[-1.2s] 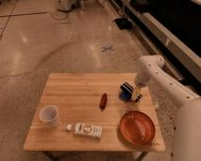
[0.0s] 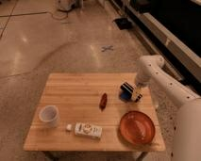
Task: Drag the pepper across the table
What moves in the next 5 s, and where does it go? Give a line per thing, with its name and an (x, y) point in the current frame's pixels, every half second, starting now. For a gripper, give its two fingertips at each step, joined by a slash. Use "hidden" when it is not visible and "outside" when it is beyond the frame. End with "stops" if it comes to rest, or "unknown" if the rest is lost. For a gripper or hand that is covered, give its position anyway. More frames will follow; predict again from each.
robot's right gripper: (130, 99)/(133, 84) (130, 99)/(133, 84) (130, 99)/(133, 84) (130, 99)/(133, 84) (122, 101)/(121, 85) (111, 106)/(103, 90) (108, 104)/(97, 91) (108, 102)/(95, 91) (106, 101)/(98, 94) (101, 98)/(100, 97) (102, 99)/(102, 98)

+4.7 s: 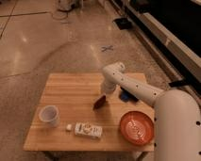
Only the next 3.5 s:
dark red pepper: (100, 102) (102, 104) (106, 107) (109, 108) (113, 108) (116, 107) (118, 107) (118, 107)
robot's right gripper: (102, 98)/(101, 97) (104, 99)/(103, 98) (108, 102)/(107, 101) (113, 105)/(112, 104) (119, 107)/(113, 101) (126, 109)/(113, 95) (129, 108)/(116, 95) (124, 107)/(115, 92)

